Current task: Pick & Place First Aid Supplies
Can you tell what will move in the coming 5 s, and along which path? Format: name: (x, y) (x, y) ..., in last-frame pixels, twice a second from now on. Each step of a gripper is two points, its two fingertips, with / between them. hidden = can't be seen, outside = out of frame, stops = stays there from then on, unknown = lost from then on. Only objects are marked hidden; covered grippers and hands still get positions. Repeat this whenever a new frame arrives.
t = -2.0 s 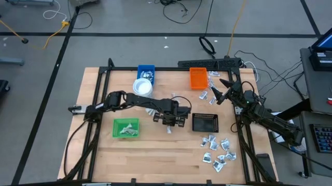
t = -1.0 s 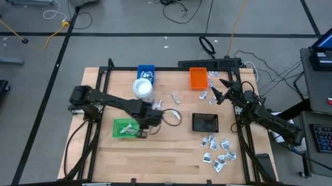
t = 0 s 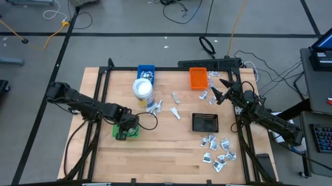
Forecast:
robot's left gripper: (129, 129)/(129, 129) (129, 125)/(128, 133) (136, 124)/(135, 135) (157, 127)/(155, 137) (171, 123)/(167, 133) (177, 111)/(172, 120) (180, 110)/(174, 118) (174, 116)/(174, 118) (171, 114)/(170, 114) (157, 117)/(157, 118) (137, 124)/(137, 124)

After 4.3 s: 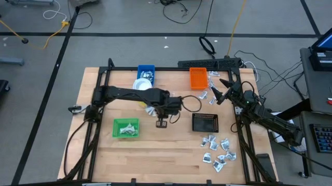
robot's left gripper: (166, 115)/(166, 115) (144, 123)/(144, 123) (130, 125)/(130, 125) (130, 128)/(130, 128) (129, 127)/(128, 131) (133, 123)/(130, 133) (151, 124)/(148, 134) (170, 119)/(171, 128) (177, 104)/(185, 107) (175, 102)/(183, 103) (176, 98)/(183, 98)

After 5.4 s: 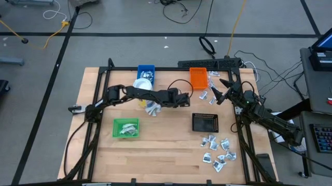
robot's left gripper: (178, 101)/(183, 101) (183, 100)/(188, 101) (176, 95)/(180, 100) (174, 101)/(176, 104) (173, 109)/(173, 109) (167, 130)/(167, 130) (147, 132)/(147, 132) (129, 131)/(129, 131) (125, 133)/(125, 133) (120, 127)/(123, 133) (125, 124)/(129, 129)

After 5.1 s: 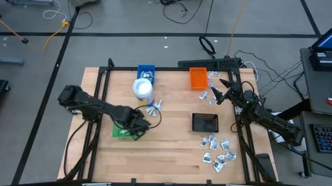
robot's left gripper: (129, 124)/(132, 129) (149, 123)/(154, 126) (155, 113)/(159, 115) (154, 111)/(159, 114) (149, 113)/(154, 114) (145, 111)/(150, 113) (147, 110)/(151, 112) (150, 111)/(154, 114) (151, 115)/(151, 115) (147, 115)/(147, 116) (134, 123)/(134, 123)

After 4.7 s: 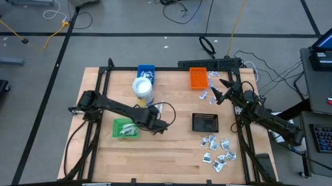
robot's left gripper: (146, 118)/(146, 118) (125, 125)/(125, 125) (120, 128)/(120, 128) (121, 125)/(121, 132) (126, 122)/(131, 129) (140, 123)/(148, 126) (156, 122)/(164, 123) (160, 111)/(168, 113) (161, 109)/(168, 111) (159, 109)/(166, 110) (161, 112)/(163, 112)

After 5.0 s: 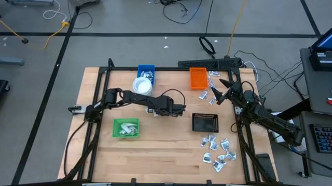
robot's left gripper: (161, 112)/(163, 112) (163, 116)/(163, 116) (162, 124)/(162, 124) (147, 126)/(147, 126) (130, 124)/(130, 124) (123, 125)/(123, 125) (122, 124)/(123, 129) (129, 121)/(135, 124) (144, 117)/(150, 117) (152, 117)/(159, 117) (152, 115)/(158, 114)

